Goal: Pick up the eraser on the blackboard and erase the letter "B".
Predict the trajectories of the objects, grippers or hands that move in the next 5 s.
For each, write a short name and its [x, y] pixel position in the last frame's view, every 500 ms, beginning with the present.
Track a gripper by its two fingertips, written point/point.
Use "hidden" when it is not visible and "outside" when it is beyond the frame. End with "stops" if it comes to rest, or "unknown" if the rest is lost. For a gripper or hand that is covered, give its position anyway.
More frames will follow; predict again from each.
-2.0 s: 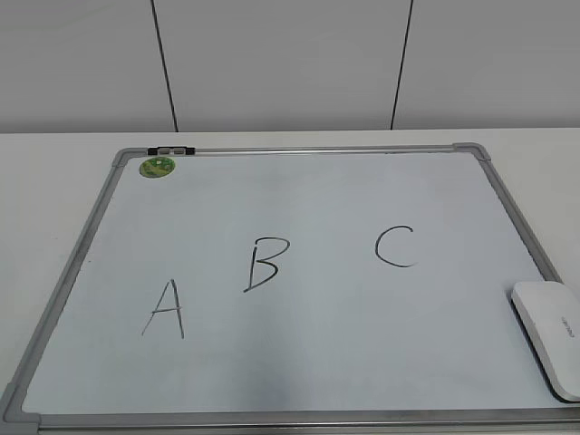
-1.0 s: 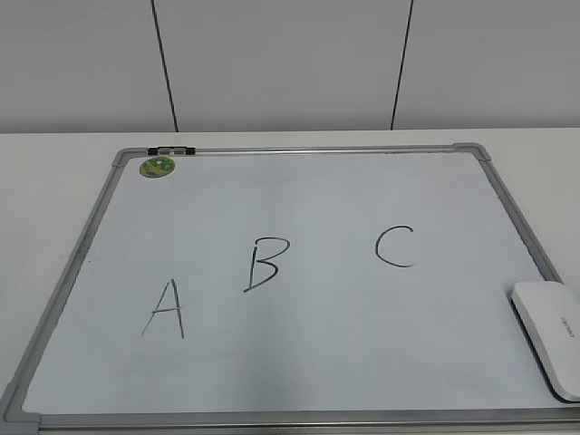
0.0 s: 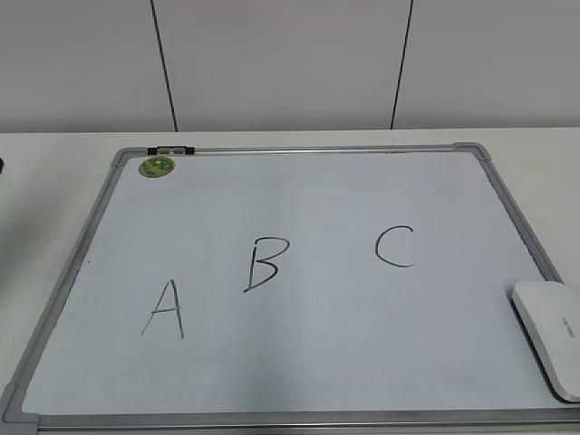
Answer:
robot's left gripper: outside/[41, 139] [56, 209]/[93, 209] [86, 223]/[116, 222] [101, 224]/[123, 224] [107, 234]/[123, 234] [116, 234]/[118, 234] stops
robot's right gripper: outside outside outside outside outside outside outside outside [574, 322]/outside [543, 336]/outside [531, 343]/outside

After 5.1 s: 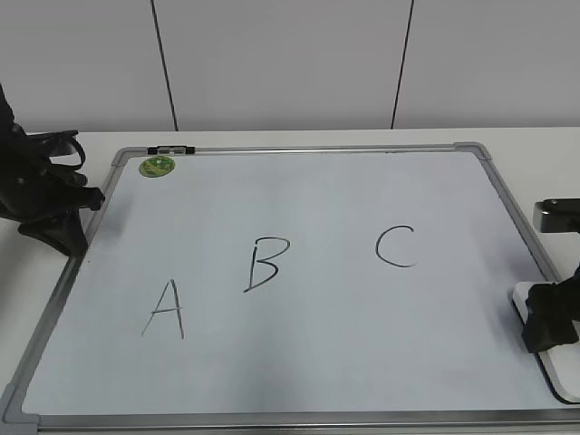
white whiteboard eraser: [558, 339] [558, 334] [518, 284] [404, 232] [326, 241] [311, 243] [285, 259] [266, 274] [295, 255] [321, 210] [342, 143]
robot's right gripper: [531, 347]/outside [537, 342]/outside [503, 299]/[549, 289] [373, 234]/[413, 218] [293, 249]/[328, 231] [291, 252]/[322, 232] [261, 271]/[291, 245] [225, 300]/[255, 268] [271, 269]/[301, 244] [285, 216]/[316, 194] [316, 149]/[352, 130]

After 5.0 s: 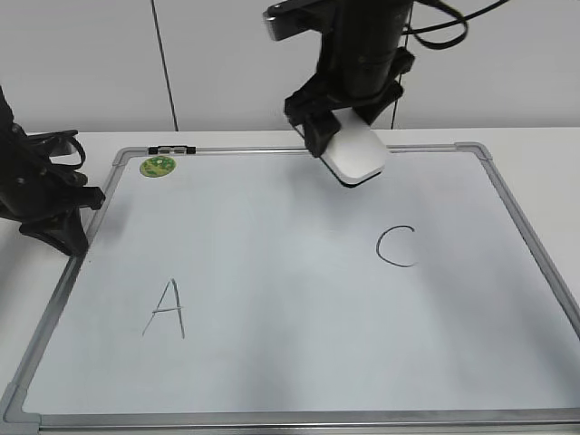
white whiteboard eraser: [342, 143] [469, 184] [501, 211] [525, 233] [517, 232] stops
robot's left gripper: [118, 234]/[120, 234] [118, 234]/[120, 234] [118, 234]/[120, 234] [118, 234]/[120, 234] [118, 234]/[120, 234] [118, 234]/[120, 234] [110, 205]/[138, 203] [85, 154]/[119, 153] [46, 50]/[87, 47] outside outside
robot's right gripper: [316, 149]/[352, 130] [474, 200]/[518, 187] [520, 213]/[566, 211] [500, 233]/[543, 231] [492, 232]/[534, 230] [491, 223]/[539, 221] [501, 218]/[546, 215] [527, 161]/[577, 159] outside outside outside

